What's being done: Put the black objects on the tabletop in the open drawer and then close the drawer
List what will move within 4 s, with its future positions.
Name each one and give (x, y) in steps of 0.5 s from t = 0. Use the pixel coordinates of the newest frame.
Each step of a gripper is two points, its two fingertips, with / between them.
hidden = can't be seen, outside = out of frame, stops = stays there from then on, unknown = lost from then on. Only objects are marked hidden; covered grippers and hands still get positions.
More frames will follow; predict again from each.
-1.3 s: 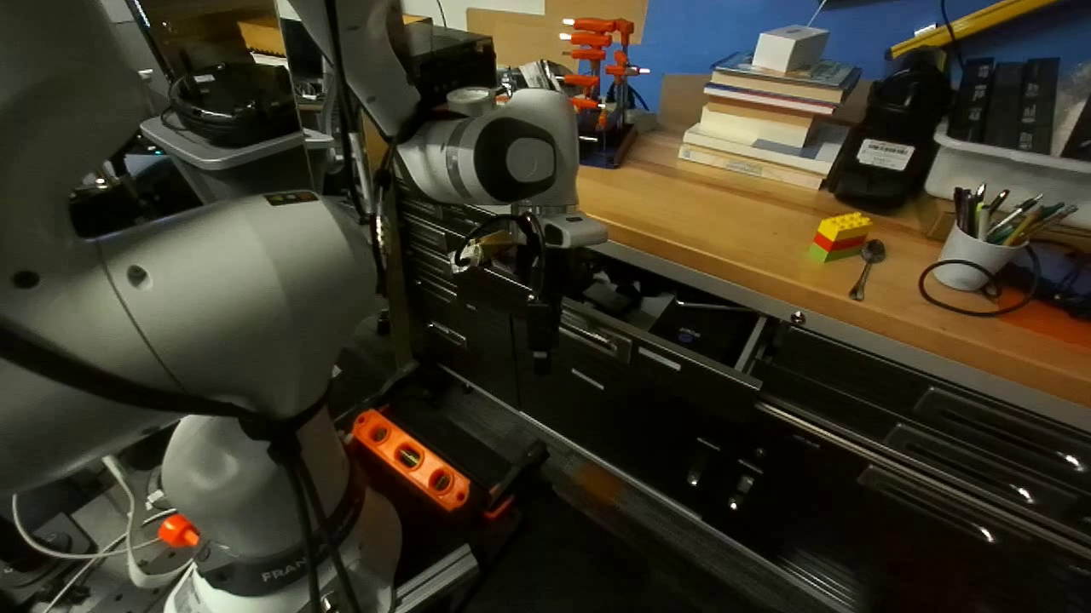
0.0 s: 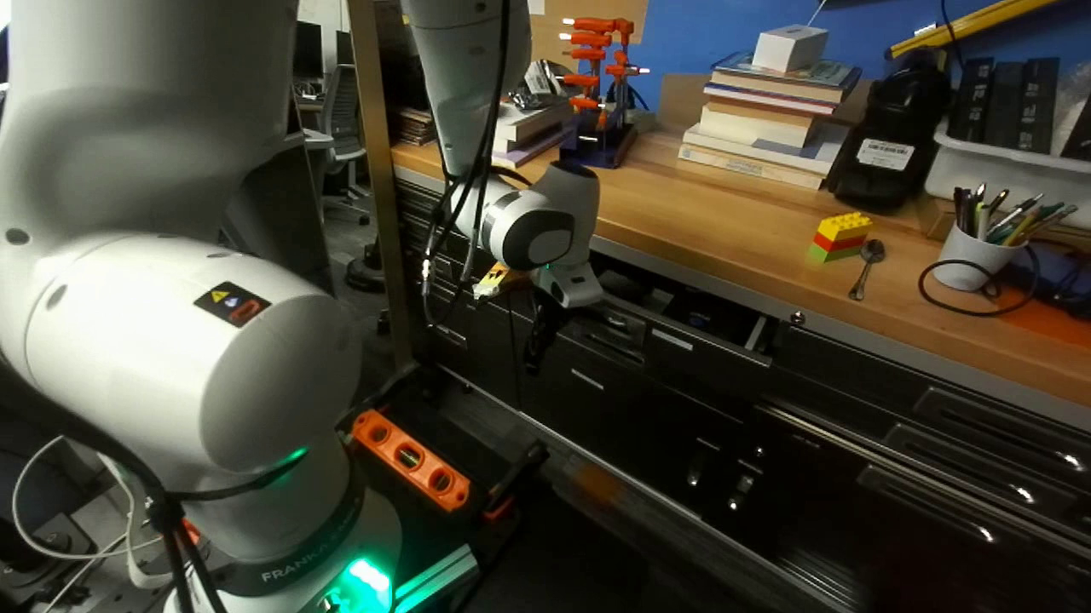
black drawer with metal handle: (624, 305) (630, 289) stops
gripper: (532, 373)/(546, 344) (543, 340)/(562, 312) (546, 333)/(565, 303) (575, 364)/(586, 330) (590, 359)/(580, 325) (605, 316)/(572, 288) (593, 239)/(536, 221) (584, 182)/(507, 167) (582, 186)/(498, 169)

